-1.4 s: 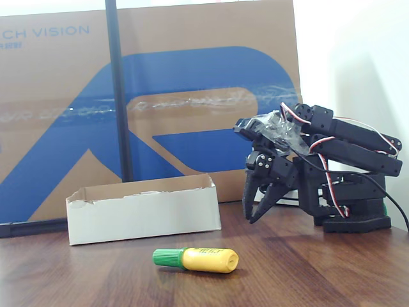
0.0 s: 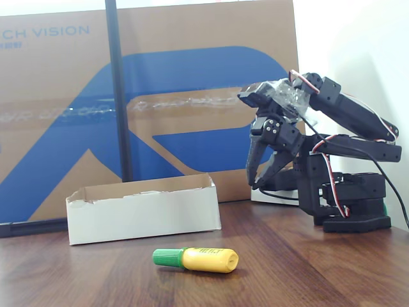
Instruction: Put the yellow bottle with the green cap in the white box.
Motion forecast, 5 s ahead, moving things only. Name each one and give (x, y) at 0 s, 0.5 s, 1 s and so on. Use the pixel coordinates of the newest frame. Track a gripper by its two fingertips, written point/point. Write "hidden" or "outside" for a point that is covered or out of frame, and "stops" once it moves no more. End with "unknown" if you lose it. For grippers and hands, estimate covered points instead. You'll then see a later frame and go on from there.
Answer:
yellow bottle with green cap: (197, 260) (197, 260) (197, 260) (197, 260) (197, 260) (197, 260) (197, 260) (197, 260) (197, 260) (200, 259) (202, 245)
black robot gripper: (251, 185)/(254, 189) (236, 183)/(239, 187) (221, 181)/(224, 186) (216, 189)/(222, 194) (226, 212)/(238, 217) (211, 219)/(232, 226) (190, 223)/(220, 232) (182, 229)/(215, 237) (181, 238)/(214, 242) (182, 251)/(215, 249) (182, 251)/(212, 246)

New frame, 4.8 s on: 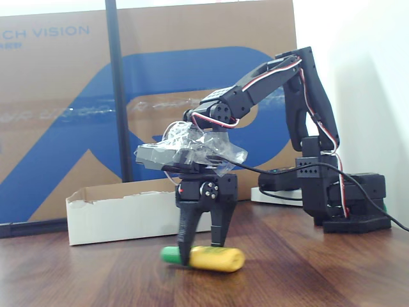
yellow bottle with green cap: (204, 258) (199, 226) (194, 193) (186, 175) (176, 176) (165, 178) (159, 178) hidden hidden hidden hidden
black robot gripper: (185, 264)/(216, 257) (178, 231)/(205, 229) (172, 198)/(194, 200) (167, 179)/(186, 183) (163, 179)/(180, 185) (160, 180)/(175, 186) (156, 180)/(170, 186) (164, 176)/(175, 182) (190, 171)/(196, 176) (215, 172)/(217, 176) (230, 194)/(233, 199)

